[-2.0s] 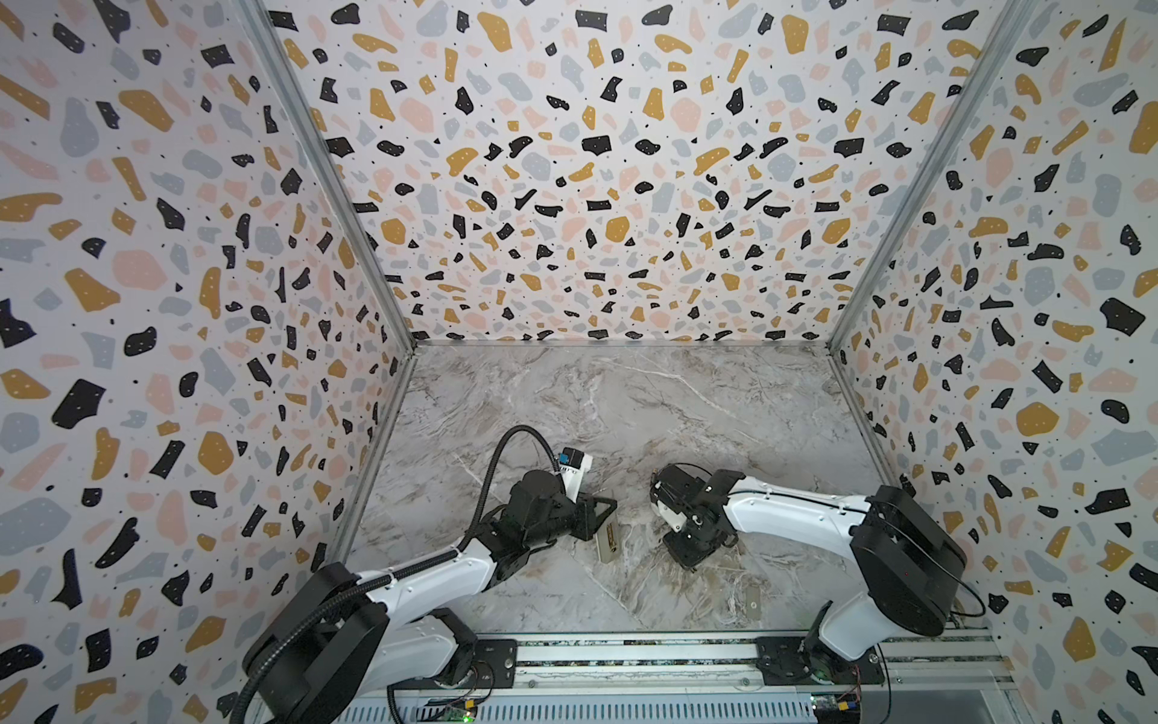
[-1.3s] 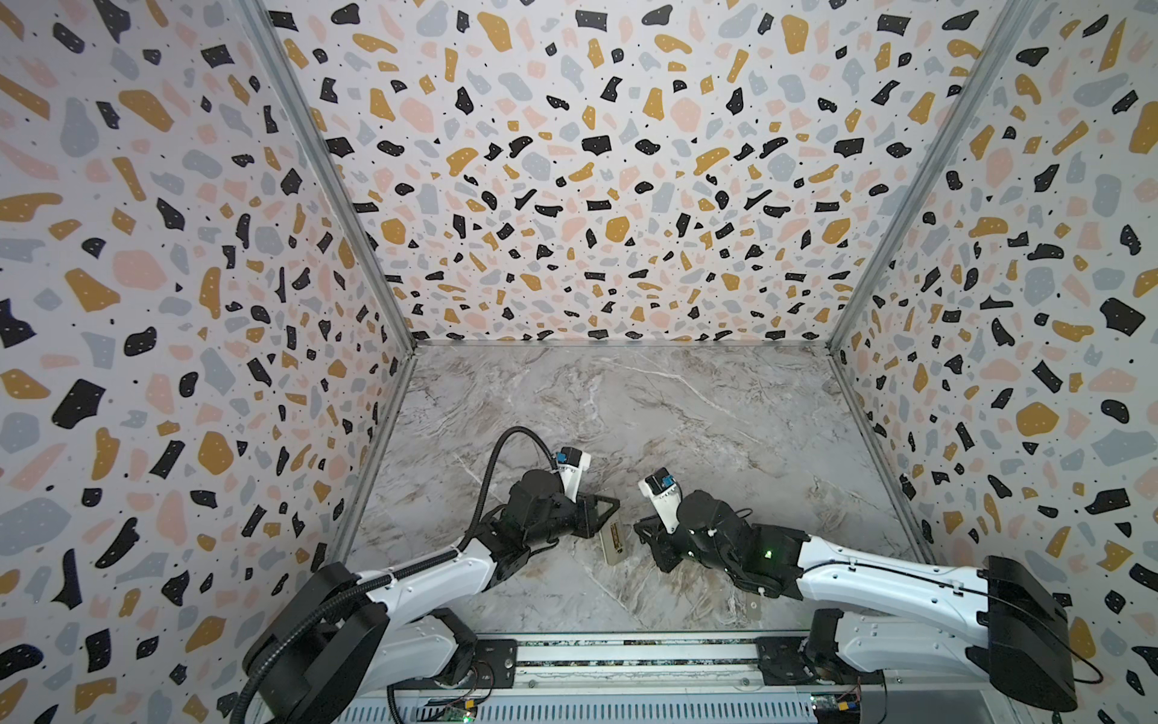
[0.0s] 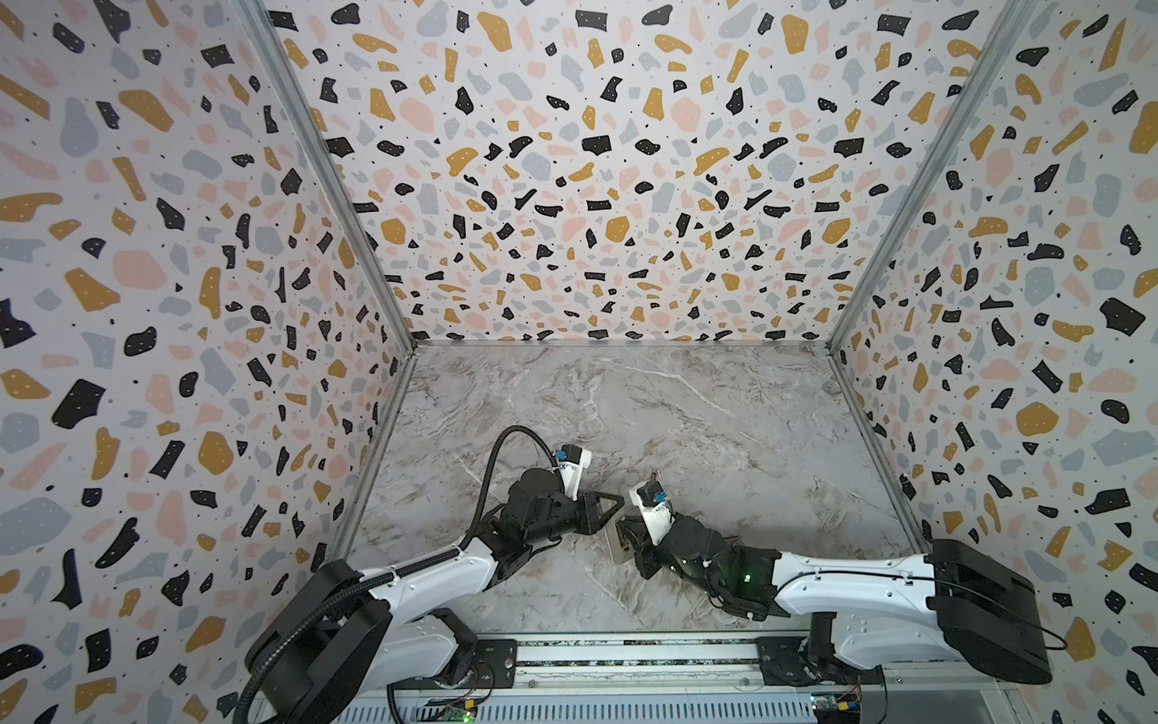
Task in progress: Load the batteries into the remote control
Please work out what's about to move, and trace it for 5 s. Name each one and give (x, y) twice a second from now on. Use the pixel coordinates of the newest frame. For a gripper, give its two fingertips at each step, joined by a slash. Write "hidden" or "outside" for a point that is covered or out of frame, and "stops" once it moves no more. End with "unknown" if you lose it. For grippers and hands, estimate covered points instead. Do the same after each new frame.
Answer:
robot's right gripper: (620, 524)/(624, 521) (620, 525)/(624, 522) (619, 525)/(626, 520) (617, 528)/(631, 518) (615, 526)/(631, 512) (634, 535)/(655, 509) (635, 563)/(646, 532) (628, 557)/(634, 535) (626, 551)/(631, 534) stops

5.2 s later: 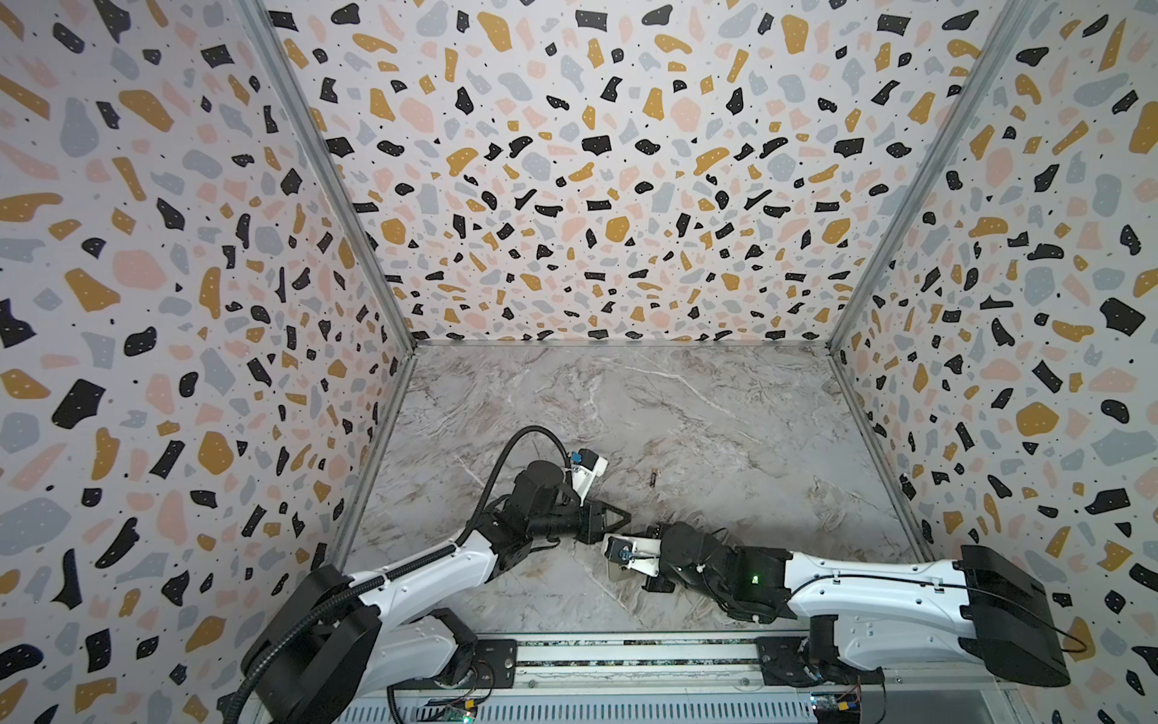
robot's left gripper: (623, 517)/(630, 519) (621, 519)/(628, 521) (619, 520)/(626, 522) (617, 523)/(624, 525) (615, 520)/(622, 521) (615, 521)/(621, 521) (616, 518)/(622, 519) (615, 514)/(621, 515) (616, 511)/(622, 512) (608, 503)/(615, 503) (602, 497)/(608, 498)
robot's right gripper: (623, 545)/(626, 535) (622, 545)/(624, 537) (619, 548)/(620, 541) (617, 550)/(618, 545) (615, 548)/(616, 543) (613, 547)/(614, 542) (614, 550)/(616, 541) (621, 554)/(623, 549) (627, 551)/(629, 541) (670, 485)/(691, 466) (664, 472)/(688, 458)

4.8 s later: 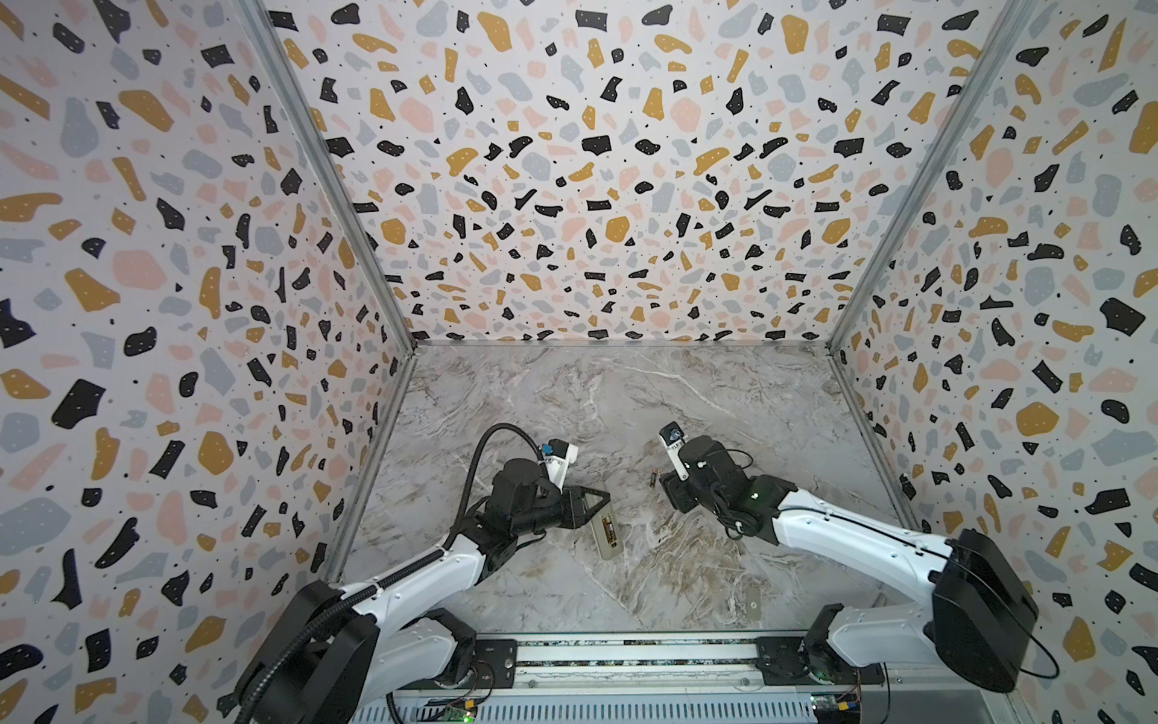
beige remote control: (606, 534) (606, 534) (606, 534) (606, 534) (606, 534) (606, 534) (606, 534) (595, 527) (585, 519) (590, 508) (600, 495)
small dark battery: (610, 534) (610, 534) (610, 534) (610, 534) (610, 534) (610, 534) (610, 534) (600, 527) (590, 519) (594, 507) (604, 493)
robot's left gripper: (602, 498)/(609, 498) (601, 498)/(608, 498) (600, 501)/(607, 501) (600, 500)/(606, 500) (599, 499)/(606, 500) (599, 500)/(605, 500) (599, 500)/(605, 500) (591, 496)/(598, 496) (575, 490)/(582, 489) (578, 483)/(585, 482) (588, 461)/(595, 459)
robot's right gripper: (663, 477)/(688, 460) (659, 469)/(680, 456) (643, 466)/(659, 448) (634, 468)/(646, 455) (640, 474)/(651, 464) (650, 483)/(659, 474) (656, 482)/(659, 480) (637, 519)/(639, 515) (637, 533)/(640, 527) stops

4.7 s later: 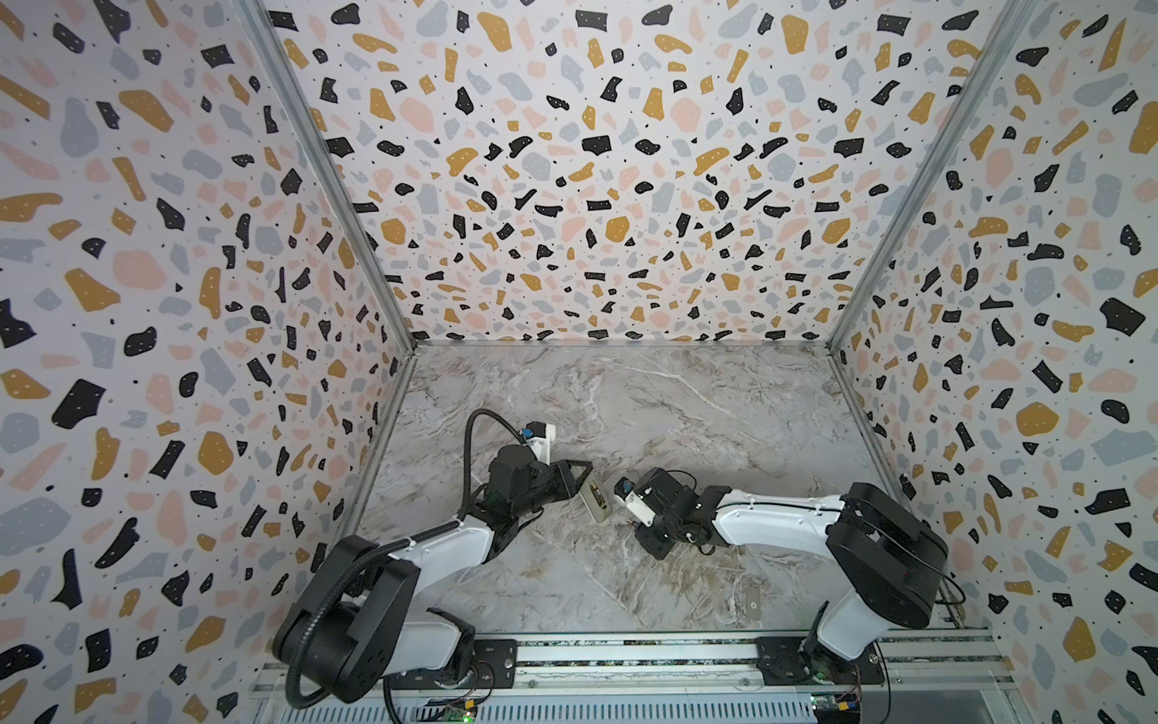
robot's left gripper: (584, 468)/(590, 466) (593, 460)/(600, 458) (607, 467)/(613, 465) (604, 477)/(610, 476) (604, 485)/(611, 484) (589, 487)/(596, 486) (583, 484)/(590, 483) stops
robot's right gripper: (638, 539)/(647, 528) (641, 533)/(647, 527) (644, 531)/(649, 525) (646, 523)/(652, 517) (634, 514)/(641, 508) (628, 512)/(638, 504) (625, 525)/(637, 516) (629, 525)/(640, 517) (632, 521)/(636, 519) (628, 517)/(632, 514) (607, 516)/(611, 513)

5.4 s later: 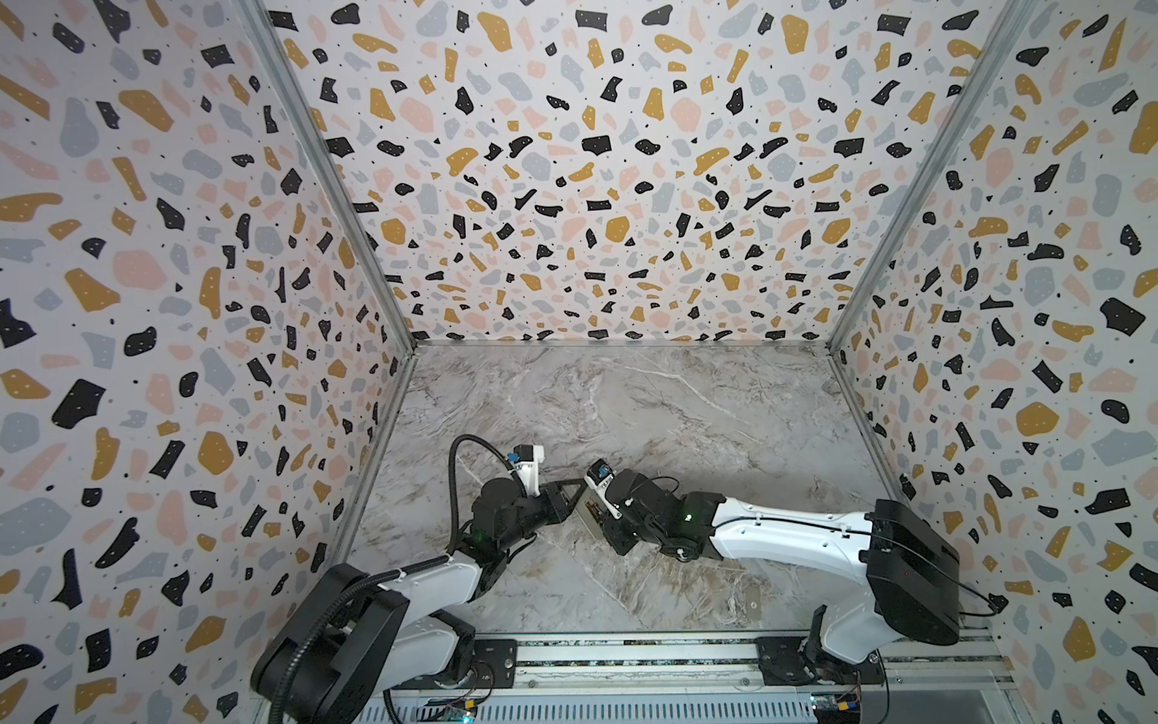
beige remote control: (592, 514) (590, 513) (590, 512) (590, 512) (593, 509) (598, 507) (607, 510) (614, 518) stops
small dark battery: (595, 514) hidden hidden hidden hidden (603, 507) hidden hidden (621, 522) stops
robot's left gripper: (580, 485)/(586, 483) (580, 484)/(586, 482) (582, 485)/(586, 483) (583, 484)/(588, 482) (587, 481)/(591, 478) (591, 482)/(594, 479) (597, 484)/(600, 482) (607, 493)/(610, 491) (614, 496)/(617, 495) stops
robot's right gripper: (602, 518)/(606, 515) (596, 518)/(599, 515) (596, 518)/(600, 514) (596, 519)/(602, 513) (598, 515)/(606, 507) (597, 516)/(610, 502) (604, 530)/(618, 506) (616, 546)/(623, 521) (626, 556)/(629, 533) stops

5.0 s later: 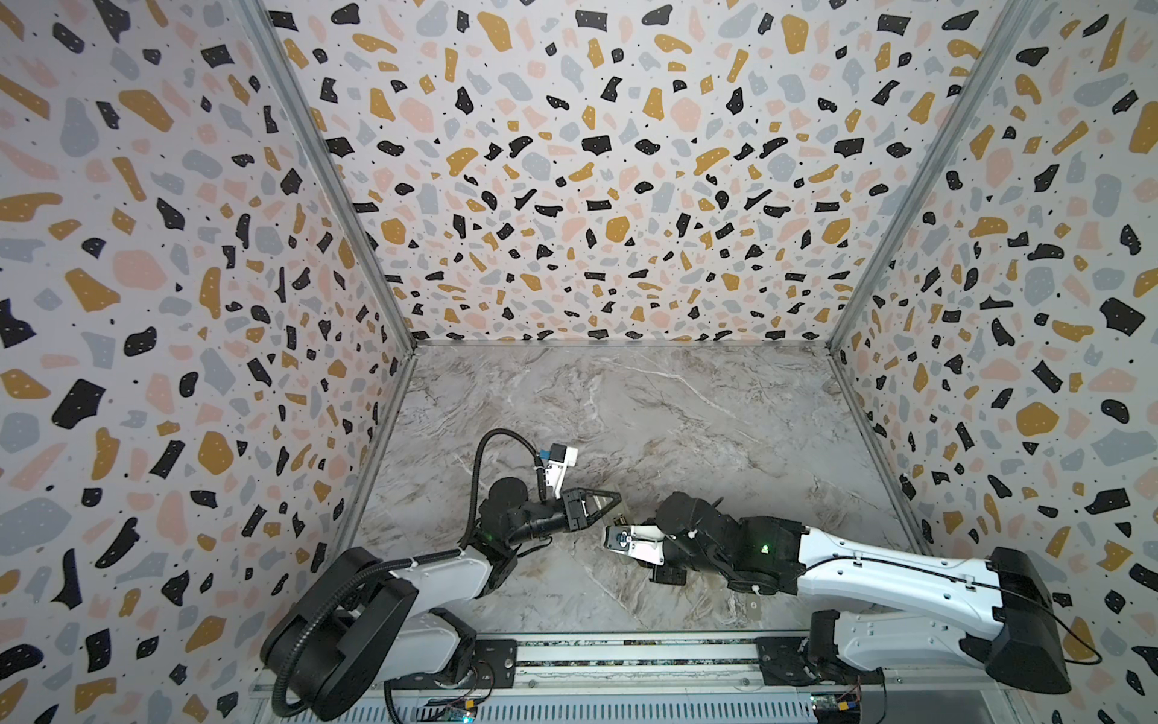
robot's right gripper: (628, 551)/(629, 537) (627, 548)/(628, 538) (626, 546)/(626, 538) (623, 540)/(623, 535) (618, 531)/(618, 529) (625, 539)/(633, 515) (657, 555)/(683, 533) (707, 593)/(736, 588) (728, 597)/(758, 600) (723, 588)/(752, 591) (719, 587)/(746, 589)

